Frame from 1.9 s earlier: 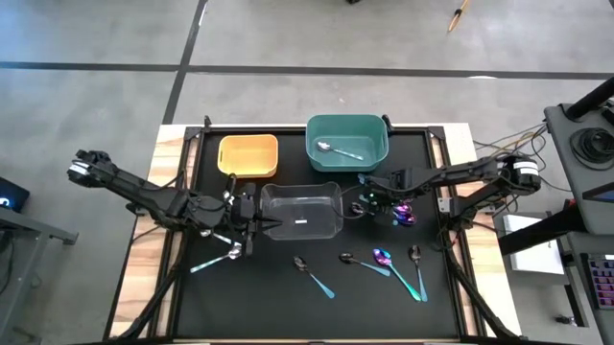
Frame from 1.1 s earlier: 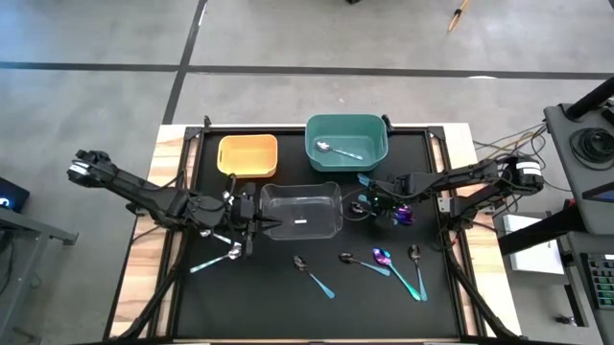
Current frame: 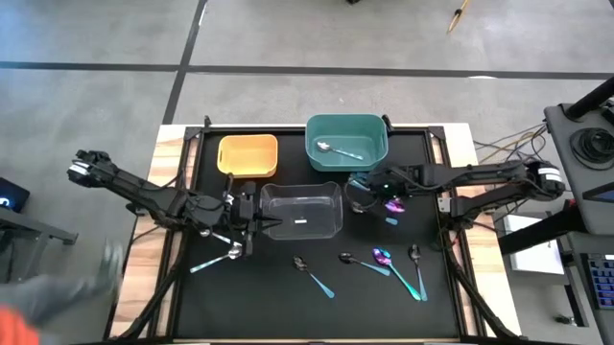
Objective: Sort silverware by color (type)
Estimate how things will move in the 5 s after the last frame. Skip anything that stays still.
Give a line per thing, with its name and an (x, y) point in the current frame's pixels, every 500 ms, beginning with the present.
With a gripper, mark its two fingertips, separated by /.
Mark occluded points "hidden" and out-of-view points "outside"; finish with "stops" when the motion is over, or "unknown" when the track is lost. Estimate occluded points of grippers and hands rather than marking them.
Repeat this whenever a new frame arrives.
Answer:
iridescent purple spoon: (375, 195) (365, 178) (345, 168) (320, 167) (294, 167) (288, 172) (285, 182) (288, 191) (293, 199) (296, 205) (297, 208)
robot's left gripper: (282, 220)/(282, 220) (277, 208)/(277, 208) (261, 198)/(261, 198) (244, 188)/(244, 188) (236, 180)/(236, 180) (229, 176)/(229, 176) stops
robot's right gripper: (368, 193)/(368, 192) (354, 173)/(354, 172) (339, 165)/(340, 165) (316, 160)/(316, 159) (285, 161)/(285, 160) (281, 171)/(281, 171) (278, 181)/(278, 180) (274, 191)/(274, 191) (288, 200)/(288, 199) (289, 209)/(289, 208) (291, 212)/(291, 212)

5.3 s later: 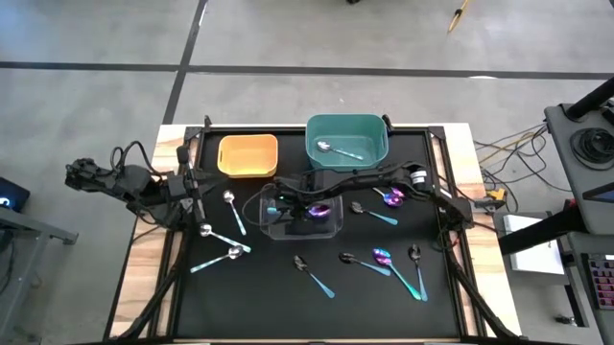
robot's left gripper: (230, 177)/(230, 177) (230, 177)/(230, 177) (230, 177)/(230, 177) (230, 177)/(230, 177) (230, 177)/(230, 177) (230, 177)/(230, 177) (230, 177)/(230, 177) (230, 176)/(230, 176) (246, 186)/(246, 186) (244, 184)/(244, 184) (226, 215)/(226, 215)
robot's right gripper: (293, 212)/(293, 212) (293, 214)/(293, 214) (295, 216)/(295, 215) (293, 216)/(293, 216) (293, 218)/(293, 217) (293, 218)/(293, 216) (293, 215)/(293, 213) (298, 217)/(298, 215) (311, 204)/(311, 202) (324, 193)/(324, 191) (326, 192)/(326, 189)

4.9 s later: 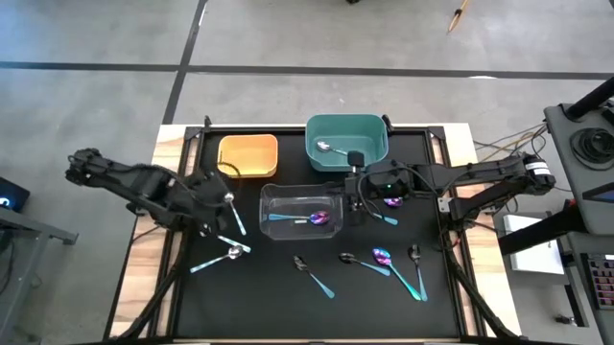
robot's left gripper: (227, 206)/(227, 206) (224, 234)/(224, 234) (223, 241)/(223, 241) (224, 241)/(224, 242) (224, 235)/(224, 244) (222, 234)/(222, 244) (222, 235)/(222, 244) (222, 239)/(222, 243) (222, 240)/(222, 240) stops

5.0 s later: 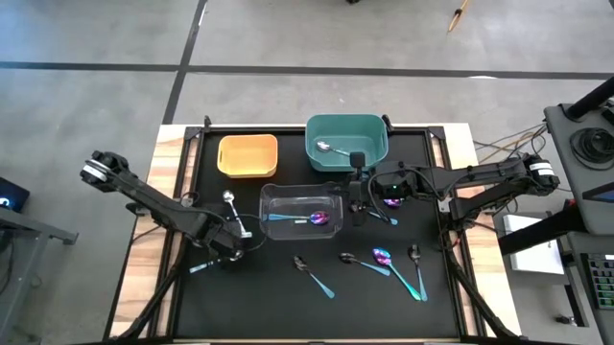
silver spoon: (224, 237) (225, 237) (230, 234) (243, 222) (247, 222) (266, 222) (285, 220) (300, 218) (303, 217) (303, 214) (305, 198)
robot's left gripper: (221, 237)/(221, 237) (223, 236)/(223, 236) (230, 233)/(230, 233) (247, 218)/(247, 218) (267, 218)/(267, 218) (284, 218)/(284, 218) (305, 211)/(305, 211) (317, 212)/(317, 212) (321, 213)/(321, 214) (321, 210)/(321, 211) (305, 177)/(310, 189)
robot's right gripper: (326, 191)/(326, 188) (326, 191)/(326, 188) (326, 191)/(326, 188) (326, 191)/(326, 189) (324, 197)/(324, 195) (325, 213)/(324, 211) (325, 214)/(322, 207) (321, 220)/(315, 204) (320, 221)/(315, 209) (318, 215)/(317, 213) (314, 178)/(314, 175)

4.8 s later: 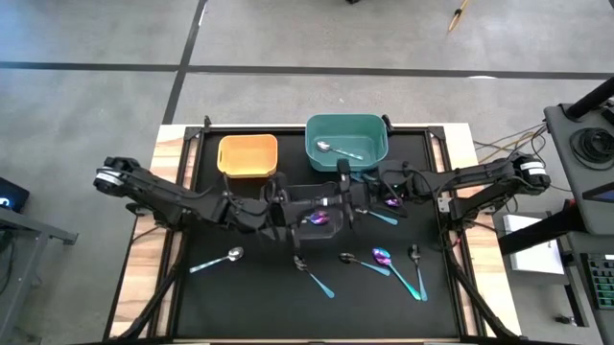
silver spoon: (302, 211) (308, 179) (305, 179) (304, 177) (299, 177) (287, 188) (282, 204) (285, 204) (286, 204) (285, 201) (289, 173)
robot's left gripper: (315, 196)/(317, 203) (307, 166)/(314, 181) (312, 161)/(319, 173) (317, 165)/(317, 166) (307, 170)/(308, 171) (285, 186)/(286, 187) (277, 206)/(278, 207) (284, 206)/(284, 206) (285, 206)/(285, 206) (285, 203)/(285, 206) (277, 173)/(280, 184)
robot's right gripper: (315, 204)/(314, 201) (315, 163)/(315, 161) (312, 163)/(313, 161) (311, 164)/(313, 160) (313, 162)/(318, 153) (313, 171)/(318, 158) (311, 202)/(311, 188) (305, 204)/(304, 190) (298, 204)/(297, 194) (298, 200)/(297, 198) (300, 174)/(300, 173)

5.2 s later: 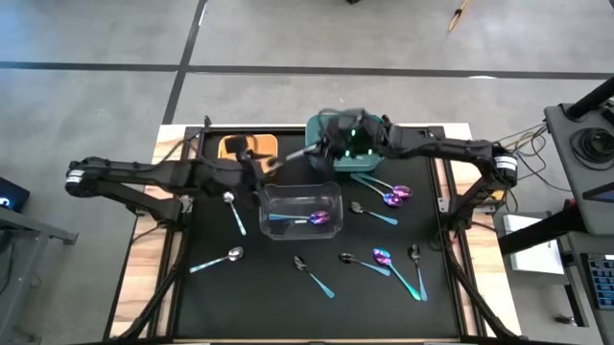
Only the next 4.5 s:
silver spoon: (292, 156) (322, 131) (335, 121) (335, 122) (334, 126) (333, 132) (332, 133) (333, 135) (335, 138) (336, 140)
robot's left gripper: (270, 155)/(274, 167) (271, 138)/(274, 150) (264, 108)/(270, 118) (249, 90)/(256, 100) stops
robot's right gripper: (305, 150)/(305, 149) (336, 112)/(337, 111) (361, 110)/(362, 110) (352, 108)/(352, 108) (344, 117)/(345, 117) (347, 123)/(348, 123) (348, 129)/(349, 129) stops

